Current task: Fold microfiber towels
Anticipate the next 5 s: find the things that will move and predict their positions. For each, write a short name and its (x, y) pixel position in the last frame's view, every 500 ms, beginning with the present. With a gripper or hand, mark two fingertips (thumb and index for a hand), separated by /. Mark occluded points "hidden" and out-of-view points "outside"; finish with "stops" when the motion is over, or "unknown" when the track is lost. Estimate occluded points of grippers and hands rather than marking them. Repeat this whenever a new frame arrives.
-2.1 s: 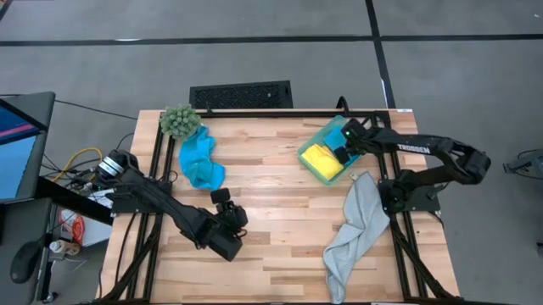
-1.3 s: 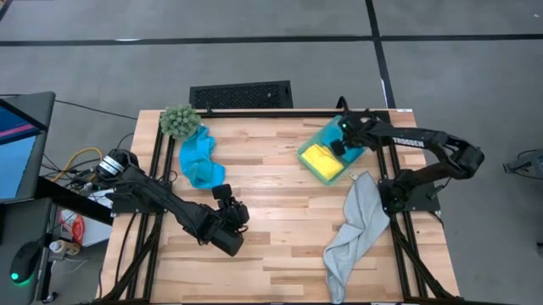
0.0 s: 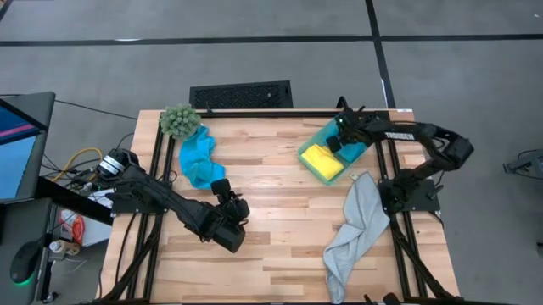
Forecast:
robot's left gripper: (241, 194)/(244, 202) (211, 162)/(217, 168) (183, 165)/(195, 168) (186, 169)/(194, 171) (213, 166)/(213, 166) (214, 164)/(214, 164) (211, 164)/(211, 164) (211, 166)/(211, 166) (213, 174)/(213, 174) stops
robot's right gripper: (341, 137)/(345, 135) (340, 123)/(343, 121) (334, 130)/(338, 127) (330, 134)/(334, 131) (300, 169)/(301, 163) (247, 187)/(247, 178) (225, 184)/(223, 173) (227, 184)/(226, 175) (241, 194)/(241, 192) (225, 167)/(228, 160) (223, 170)/(228, 161)

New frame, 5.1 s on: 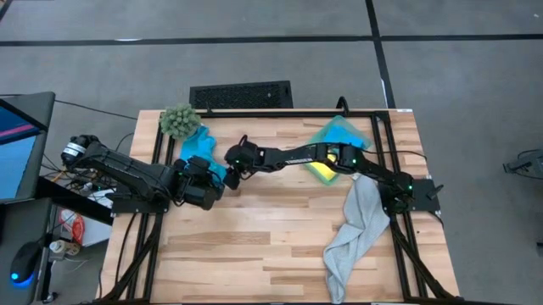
blue microfiber towel: (201, 159) (206, 161) (228, 169) (245, 177) (251, 183) (251, 183) (251, 184) (253, 185) (256, 187) (266, 184) (268, 169)
robot's left gripper: (212, 173)/(212, 173) (212, 173)/(212, 173) (217, 169)/(217, 169) (221, 177)/(221, 177) (223, 181)/(223, 181) (223, 181)/(223, 181) (223, 181)/(223, 181) (223, 181)/(223, 181) (224, 185)/(224, 185) (223, 160)/(223, 160) (221, 145)/(221, 145)
robot's right gripper: (225, 171)/(230, 163) (233, 177)/(233, 177) (259, 182)/(259, 181) (280, 198)/(280, 196) (281, 213)/(279, 203) (276, 210)/(273, 199) (277, 213)/(276, 209) (275, 215)/(273, 211) (279, 209)/(279, 208) (302, 177)/(302, 177) (318, 180)/(318, 180)

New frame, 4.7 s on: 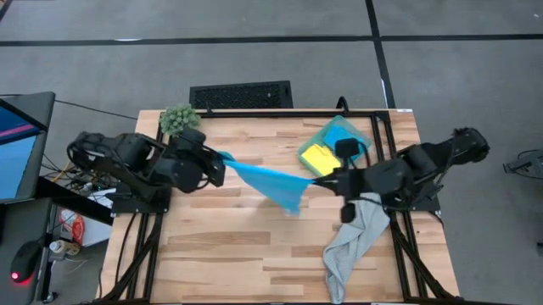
blue microfiber towel: (271, 182) (265, 161) (259, 139) (265, 142) (256, 135) (260, 93) (256, 127) (258, 170) (251, 197) (251, 200) (252, 206)
robot's left gripper: (222, 153)/(222, 153) (214, 136)/(214, 136) (205, 98)/(205, 98) (209, 118)/(209, 118) (205, 98)/(205, 98) (208, 61)/(208, 61) (204, 132)/(204, 132) (206, 185)/(206, 185) (206, 216)/(206, 216) (196, 229)/(199, 229) (203, 235)/(206, 236)
robot's right gripper: (312, 180)/(312, 180) (316, 166)/(316, 166) (300, 126)/(300, 126) (302, 145)/(302, 145) (304, 113)/(304, 113) (304, 76)/(304, 76) (287, 144)/(287, 143) (286, 214)/(286, 214) (289, 240)/(289, 240) stops

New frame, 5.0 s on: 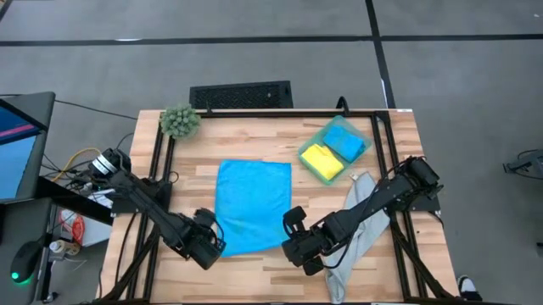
blue microfiber towel: (252, 206) (252, 206) (252, 206) (252, 206) (252, 206) (252, 210) (252, 206) (253, 198) (254, 195) stops
passer-by's hand: outside (513, 165)/(509, 170) (489, 110)/(486, 116) outside outside outside outside outside outside outside outside
robot's left gripper: (203, 235)/(206, 236) (218, 246)/(219, 249) (217, 255)/(216, 266) (223, 248)/(220, 261) (224, 247)/(223, 255) (222, 259)/(222, 259) (218, 236)/(218, 236) (215, 203)/(215, 203) (217, 187)/(217, 187) (218, 181)/(218, 181) (218, 179)/(218, 179)
robot's right gripper: (290, 243)/(290, 242) (290, 243)/(290, 242) (290, 242)/(290, 241) (290, 240)/(290, 240) (290, 240)/(290, 240) (292, 243)/(291, 242) (294, 233)/(294, 233) (286, 194)/(286, 194) (286, 176)/(286, 176) (285, 168)/(285, 168) (283, 163)/(283, 162)

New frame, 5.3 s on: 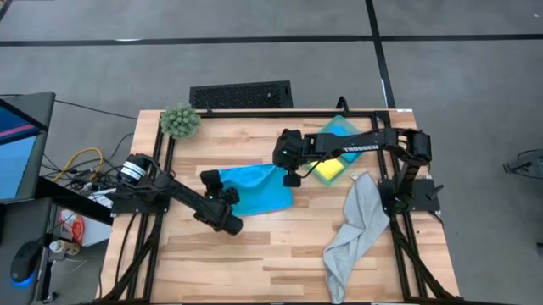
robot's left gripper: (219, 180)/(219, 181) (220, 173)/(222, 179) (213, 162)/(214, 168) (220, 190)/(224, 197) (228, 206)/(228, 206) (224, 212)/(224, 212) (225, 213)/(225, 213) (220, 218)/(221, 226) (218, 212)/(221, 221) stops
robot's right gripper: (281, 163)/(281, 162) (281, 162)/(281, 159) (285, 164)/(286, 158) (281, 195)/(280, 190) (285, 209)/(284, 204) (286, 208)/(286, 203) (284, 210)/(283, 205) (284, 216)/(282, 209) (286, 212)/(284, 203) (287, 212)/(285, 202) (285, 215)/(283, 207)

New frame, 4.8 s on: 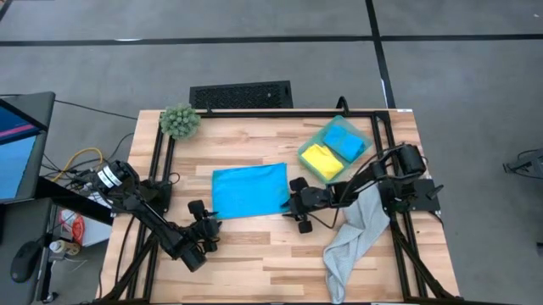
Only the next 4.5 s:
blue microfiber towel: (249, 191) (251, 194) (255, 191) (253, 189) (252, 186) (256, 185) (257, 184) (259, 183) (259, 183) (259, 189)
green plastic tray: (334, 150) (334, 150) (334, 150) (334, 150) (333, 150) (334, 150) (335, 148) (336, 147) (336, 146) (323, 154)
small folded blue towel: (344, 143) (344, 143) (344, 143) (342, 143) (341, 143) (342, 143) (343, 142) (344, 141) (345, 140) (328, 149)
folded yellow towel: (322, 161) (322, 161) (322, 161) (321, 161) (321, 161) (321, 160) (322, 159) (323, 158) (323, 157) (314, 170)
robot's left gripper: (218, 213)/(220, 222) (218, 219)/(219, 220) (223, 209)/(223, 209) (219, 186)/(219, 186) (220, 187)/(220, 187) (220, 183)/(220, 183) (222, 180)/(224, 184) (224, 174)/(228, 179) (241, 200)/(242, 201) (233, 219)/(233, 219)
robot's right gripper: (284, 216)/(282, 207) (285, 213)/(284, 211) (287, 196)/(287, 195) (285, 172)/(285, 172) (278, 173)/(278, 171) (282, 169)/(282, 167) (285, 168)/(287, 163) (287, 158)/(290, 150) (291, 180)/(292, 176) (291, 200)/(292, 197)

